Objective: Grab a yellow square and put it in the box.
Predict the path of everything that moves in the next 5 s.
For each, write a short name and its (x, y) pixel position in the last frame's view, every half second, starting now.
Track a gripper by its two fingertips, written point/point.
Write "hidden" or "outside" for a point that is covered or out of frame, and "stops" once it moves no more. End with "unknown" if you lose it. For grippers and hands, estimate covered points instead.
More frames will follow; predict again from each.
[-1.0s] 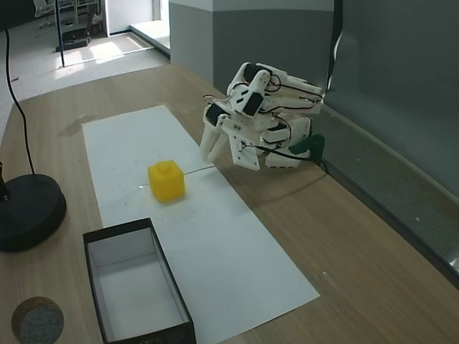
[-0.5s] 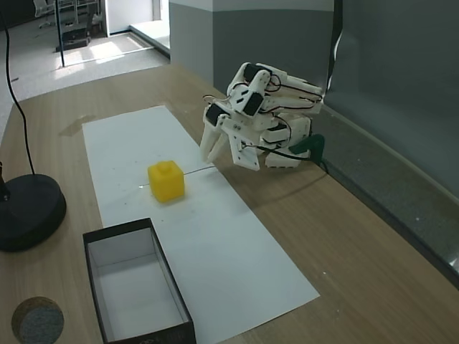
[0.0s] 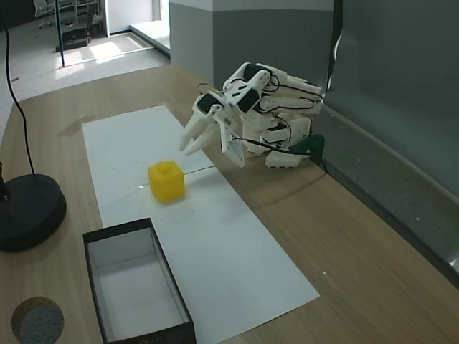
yellow cube: (166, 181) (166, 181) (166, 181) (166, 181) (166, 181) (149, 145) (143, 166) (148, 232) (153, 298) (153, 310) (153, 310)
gripper: (184, 153)/(181, 151) (178, 117)/(159, 88) (185, 138)/(149, 135) (184, 169)/(148, 178) (176, 181)/(156, 186) (152, 169)/(132, 170) (184, 166)/(173, 160) (130, 229)/(111, 231) (142, 220)/(107, 227) (136, 24)/(136, 24) outside

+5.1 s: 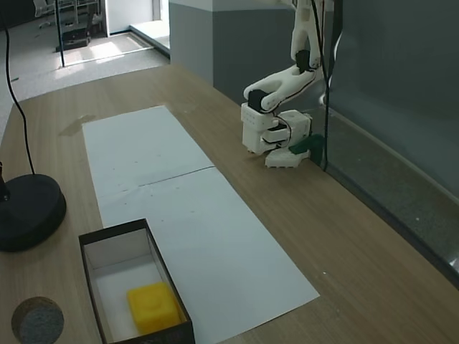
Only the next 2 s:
gripper: outside (225, 24)/(225, 24) (173, 106)/(173, 106) (183, 153)/(183, 153) (205, 162)/(205, 162)

